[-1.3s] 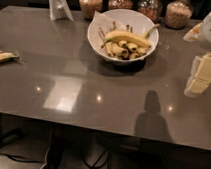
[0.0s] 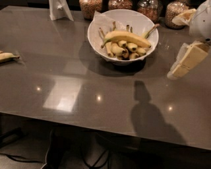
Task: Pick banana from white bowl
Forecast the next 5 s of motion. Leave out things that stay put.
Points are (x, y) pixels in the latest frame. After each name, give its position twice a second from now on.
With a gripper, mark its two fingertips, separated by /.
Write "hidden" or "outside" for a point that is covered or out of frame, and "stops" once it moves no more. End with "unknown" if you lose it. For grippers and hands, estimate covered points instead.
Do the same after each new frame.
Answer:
robot gripper: (171, 77)/(173, 21) (159, 63)/(162, 8) (153, 57)/(157, 2) (151, 54)/(156, 1) (145, 44)/(149, 8) (140, 37)/(142, 16) (138, 39)/(139, 19) (135, 40)/(137, 22) (133, 41)/(135, 24) (130, 42)/(132, 27) (129, 42)/(131, 29)

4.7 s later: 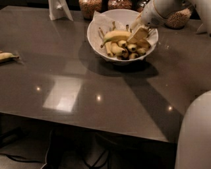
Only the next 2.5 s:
robot gripper: (130, 42)/(131, 28) (129, 42)/(130, 29) (128, 42)/(129, 30) (128, 41)/(128, 30) (127, 40)/(127, 30) (130, 36)/(130, 25)

